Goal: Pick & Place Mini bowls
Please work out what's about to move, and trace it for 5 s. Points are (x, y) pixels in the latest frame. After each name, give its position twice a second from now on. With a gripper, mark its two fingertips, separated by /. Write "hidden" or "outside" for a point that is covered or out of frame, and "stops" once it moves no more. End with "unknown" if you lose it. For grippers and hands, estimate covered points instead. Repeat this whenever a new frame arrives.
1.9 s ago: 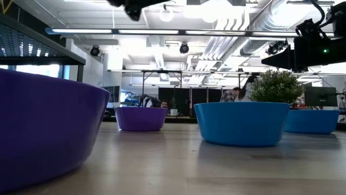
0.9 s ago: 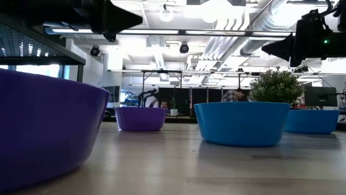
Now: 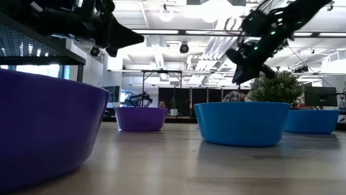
blue mini bowl: hidden hidden (212, 119) (212, 119) (204, 111) (187, 93) (172, 76) (168, 73) (162, 71) (150, 68) (138, 52)
robot's left gripper: (143, 38)/(143, 38) (141, 46)/(141, 46) (141, 44)/(141, 44) (141, 45)/(141, 45) (138, 50)/(138, 50) (144, 55)/(143, 54) (151, 62)/(148, 63) (156, 67)/(153, 71) (149, 73)/(148, 74) (142, 72)/(142, 72) (134, 44)/(134, 44)
robot's right gripper: (232, 84)/(235, 85) (226, 106)/(233, 107) (221, 114)/(226, 115) (222, 115)/(223, 115) (214, 107)/(214, 107) (195, 81)/(195, 81) (182, 68)/(182, 68) (177, 65)/(177, 65) (171, 60)/(171, 60) (171, 48)/(174, 50) (199, 41)/(199, 41)

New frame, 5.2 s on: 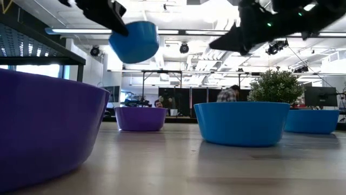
blue mini bowl: (135, 42) (114, 22) (92, 6) (82, 1) (80, 1) (43, 0) (17, 0) (5, 0) (1, 3) (3, 5) (4, 5)
robot's left gripper: (127, 34)/(127, 34) (103, 3)/(103, 3) outside outside outside outside outside outside outside outside outside

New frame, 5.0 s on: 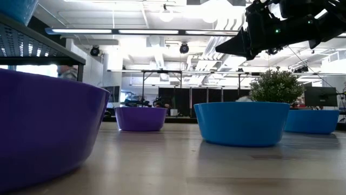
robot's left gripper: outside outside (139, 5)/(139, 5) (129, 28)/(129, 28) (129, 24)/(129, 24) (125, 35)/(125, 35) (123, 42)/(123, 42) (118, 38)/(118, 38) (118, 39)/(118, 39) (118, 41)/(118, 41) (117, 42)/(117, 42)
robot's right gripper: (215, 49)/(215, 49) (215, 49)/(215, 49) (215, 50)/(215, 50) (215, 50)/(215, 50) (214, 42)/(214, 43) (224, 60)/(224, 60) (229, 68)/(230, 69) (244, 92)/(239, 89) (246, 111)/(242, 107) (232, 112)/(231, 112) (235, 94)/(239, 93)

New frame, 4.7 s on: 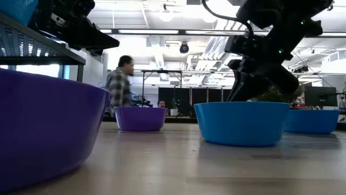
green mini bowl: hidden hidden hidden hidden hidden (198, 82) (180, 75) (168, 73) (161, 72) (156, 69) (150, 66)
robot's left gripper: (117, 42)/(117, 41) (117, 42)/(117, 42) (117, 42)/(117, 42) (117, 42)/(117, 42) (117, 42)/(117, 42) (122, 39)/(122, 39) (141, 38)/(137, 41) (148, 53)/(145, 59) (147, 58)/(144, 65) (143, 62)/(139, 70) (141, 65)/(138, 70)
robot's right gripper: (228, 106)/(227, 105) (241, 103)/(248, 104) (240, 114)/(243, 115) (241, 114)/(241, 114) (226, 93)/(226, 93) (208, 65)/(208, 65) (190, 64)/(190, 64) (177, 67)/(177, 67) (172, 60)/(172, 60) (168, 53)/(168, 53) (165, 48)/(165, 48)

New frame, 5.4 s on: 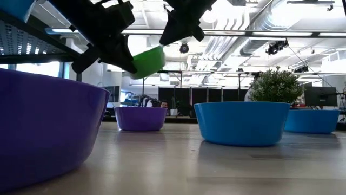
blue mini bowl: (3, 2) (5, 1) (10, 6) stops
green mini bowl: (145, 63) (144, 67) (149, 72) (131, 42) (116, 18) hidden hidden hidden hidden hidden hidden
robot's left gripper: (136, 71)/(136, 71) (135, 74)/(135, 74) (144, 76)/(144, 76) (140, 54)/(140, 54) (86, 2)/(86, 2) outside outside stops
robot's right gripper: (160, 42)/(162, 44) (175, 14)/(180, 18) (176, 16)/(179, 18) (188, 24)/(189, 25) (193, 40)/(193, 41) (207, 40)/(207, 40) stops

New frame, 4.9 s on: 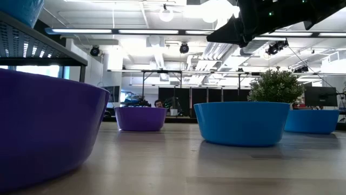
blue mini bowl: (10, 6) (10, 6) (10, 6) (10, 6) (10, 6) (10, 6) (10, 6) (10, 6) (9, 6) (5, 3) (2, 1)
blue mini bowl: (242, 123) (242, 123) (242, 123) (242, 123) (242, 123) (242, 123) (242, 123) (239, 123) (229, 115) (206, 94) (183, 73)
robot's left gripper: outside outside outside outside (122, 7)/(122, 6) (121, 12)/(121, 12) (121, 14)/(121, 14) (120, 14)/(120, 14) (117, 15)/(117, 15) (108, 24)/(108, 24) (109, 26)/(105, 25)
robot's right gripper: (206, 39)/(206, 39) (206, 39)/(206, 39) (207, 42)/(207, 42) (227, 60)/(227, 60) (260, 76)/(256, 78) (257, 106)/(258, 110) (292, 77)/(276, 81) (288, 104)/(271, 98) (272, 119)/(264, 114) (245, 84)/(245, 84) (191, 47)/(191, 47)

